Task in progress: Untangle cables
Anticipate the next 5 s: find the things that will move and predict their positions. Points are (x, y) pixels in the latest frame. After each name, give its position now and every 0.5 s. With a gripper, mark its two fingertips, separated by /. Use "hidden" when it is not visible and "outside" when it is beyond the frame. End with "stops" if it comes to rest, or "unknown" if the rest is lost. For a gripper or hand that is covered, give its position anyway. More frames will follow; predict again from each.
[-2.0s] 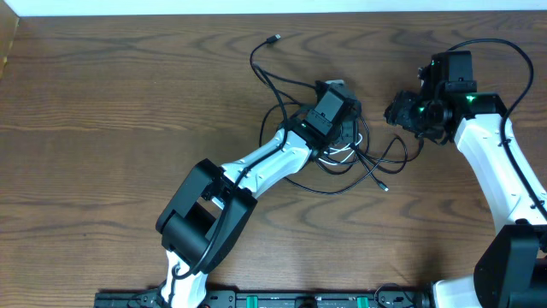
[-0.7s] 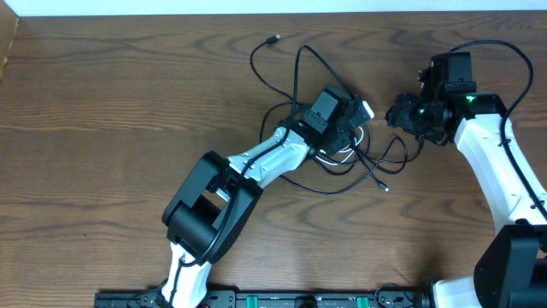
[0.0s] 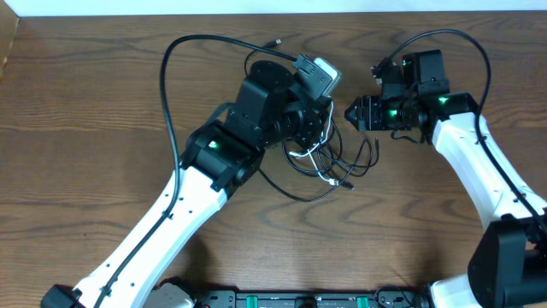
white cable: (318, 147) (315, 140) (289, 115) (263, 90) (253, 67) (275, 98) (263, 104) (261, 108) (260, 106) (263, 104) (278, 117)
black USB cable: (297, 139) (296, 140) (292, 136) (288, 133) stops
thin black cable: (338, 155) (338, 158) (331, 151) (323, 143) (323, 145) (322, 152) (322, 152) (322, 152) (322, 152) (322, 152) (328, 151)
robot's left gripper: (329, 100)/(330, 101) (318, 96)/(319, 97) (311, 92)/(312, 93) (216, 18)/(218, 18) (198, 9)/(200, 10) (231, 63)/(232, 63) (222, 63)/(224, 63) (223, 63)/(224, 63) (222, 62)/(224, 63) (222, 63)/(224, 63) (229, 65)/(231, 66)
robot's right gripper: (347, 114)/(369, 114) (325, 122)/(344, 117) (336, 130)/(342, 130) (344, 143)/(344, 143) (336, 145)/(346, 146) (324, 116)/(343, 115) (307, 115)/(323, 112) (295, 127)/(311, 122) (291, 143)/(305, 131) (298, 135)/(298, 135) (321, 111)/(321, 111)

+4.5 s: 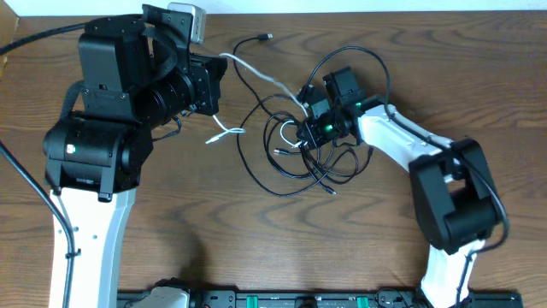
white cable: (263, 104) (278, 117) (293, 131) (296, 130) (299, 129) (303, 128) (302, 132) stops
black USB cable: (282, 133) (286, 132) (290, 131) (291, 131) (292, 130) (293, 130) (293, 129) (293, 128) stops
thin black cable: (322, 152) (328, 151) (333, 149) (336, 149) (339, 149) (342, 150) (342, 150) (342, 150) (342, 150) (342, 149) (344, 145)
robot's left gripper: (222, 63)/(224, 63) (229, 65)/(231, 66) (251, 90)/(270, 91) (305, 123)/(314, 129) (313, 121)/(323, 125) (318, 127)/(330, 128) (328, 135)/(339, 136) (314, 141)/(321, 140) (305, 136)/(318, 136) (314, 128)/(325, 130) (320, 116)/(329, 119)
robot's right gripper: (298, 135)/(298, 135) (321, 111)/(321, 111) (329, 115)/(329, 115) (329, 119)/(329, 119) (336, 110)/(336, 110) (337, 109)/(337, 109) (337, 111)/(337, 111) (362, 103)/(362, 103) (372, 99)/(381, 100) (371, 99)/(388, 102) (371, 102)/(389, 105)

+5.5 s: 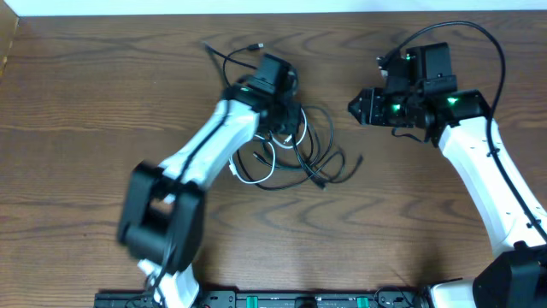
white cable: (268, 149) (268, 145) (268, 142) (261, 143) (264, 146) (262, 154) (261, 158) (261, 157) (257, 145) (235, 96) (233, 89)
black USB cable: (273, 129) (272, 130) (271, 131) (263, 134) (256, 138) (244, 147) (238, 151) (238, 151) (235, 146) (222, 126) (219, 133)
thin black cable: (315, 151) (310, 140) (305, 130) (294, 128) (292, 128) (289, 131) (288, 132) (287, 131) (285, 128) (272, 115) (268, 122)
robot's left gripper: (293, 123)/(295, 123) (299, 114)/(300, 114) (282, 108)/(283, 107) (263, 112)/(265, 112) (271, 118)/(273, 117) (283, 126)/(284, 125) (235, 129)/(236, 129) (237, 139)/(244, 141) (240, 138)/(241, 138) (223, 41)/(225, 41) (222, 27)/(224, 27)
robot's right gripper: (348, 107)/(365, 108) (321, 111)/(337, 108) (325, 110)/(339, 107) (302, 126)/(316, 121) (279, 131)/(289, 128) (274, 130)/(284, 127) (301, 124)/(315, 122) (303, 126)/(319, 124) (304, 126)/(321, 125) (298, 128)/(315, 125) (289, 106)/(306, 96)

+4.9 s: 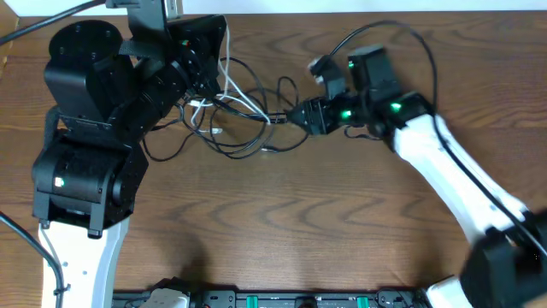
white cable: (226, 88) (261, 94) (250, 96) (233, 84) (222, 78) (221, 80) (212, 88) (214, 94) (206, 78) (191, 71) (195, 70)
black USB cable: (214, 127) (239, 157) (239, 159) (239, 159) (239, 159) (239, 159) (239, 159) (239, 159) (239, 159) (239, 159) (244, 160)
thin black cable: (263, 115) (289, 152) (291, 157) (291, 157) (291, 157) (291, 157) (292, 157) (292, 157) (292, 157) (292, 157) (297, 157)
robot's left gripper: (219, 21)/(221, 21) (238, 37)/(240, 37) (240, 30)/(242, 30) outside outside outside outside outside outside outside outside
robot's right gripper: (288, 117)/(304, 109) (270, 103)/(290, 86) (267, 110)/(285, 95) (266, 141)/(287, 120) (224, 182)/(238, 157) (220, 160)/(224, 155) (245, 149)/(245, 149) (344, 98)/(344, 98) (273, 131)/(288, 120) (213, 166)/(229, 142) (208, 142)/(209, 140)

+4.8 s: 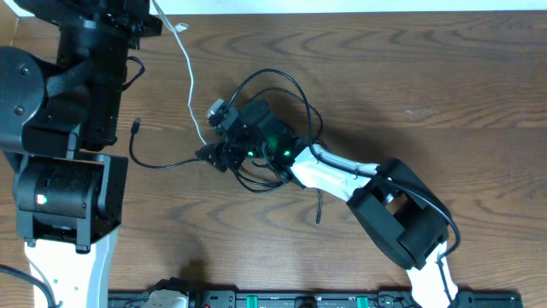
white cable: (188, 68) (210, 73) (232, 83) (244, 96) (239, 112) (245, 113) (245, 116) (244, 122) (245, 127) (247, 129) (263, 99)
black USB cable: (239, 159) (253, 162) (279, 171) (299, 178) (294, 178) (297, 176) (299, 169) (299, 169) (298, 173) (297, 176) (294, 176)
thin black cable: (292, 157) (306, 159) (328, 162) (347, 166) (347, 169) (350, 169) (350, 169) stops
robot's left gripper: outside outside outside outside outside (182, 28)/(184, 27) (190, 35)/(191, 35) (192, 44)/(193, 44) (192, 48)/(193, 48) (192, 50)/(194, 50) (196, 52)/(198, 52)
robot's right gripper: (198, 152)/(214, 132) (222, 152)/(222, 152) (274, 146)/(274, 146) (273, 177)/(273, 177) (272, 188)/(272, 188) (271, 171)/(271, 171) (289, 143)/(289, 143) (259, 174)/(259, 174) (258, 201)/(258, 201) (267, 175)/(267, 175) (275, 107)/(275, 107)

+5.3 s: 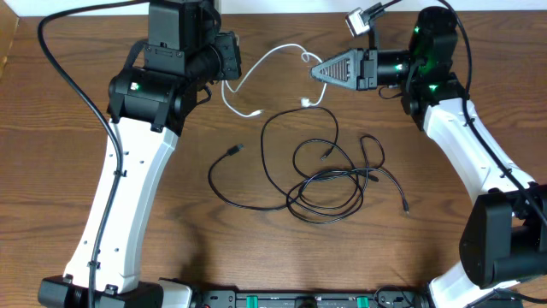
white cable: (273, 79) (332, 96) (380, 127) (423, 162) (426, 164) (426, 164) (426, 164) (425, 165) (427, 166) (445, 150) (480, 117)
robot's left gripper: (227, 45)/(228, 45) (288, 43)/(289, 43) (435, 103)/(436, 104) (367, 110)/(404, 125) (211, 66)/(256, 61) (147, 71)/(191, 54) stops
robot's right gripper: (314, 73)/(314, 73) (361, 102)/(361, 102) (437, 126)/(437, 126) (440, 127)/(450, 131) (421, 132)/(444, 139) (407, 141)/(431, 146) (396, 155)/(414, 160) (391, 160)/(407, 164) (397, 164)/(399, 164) (437, 119)/(437, 119) outside

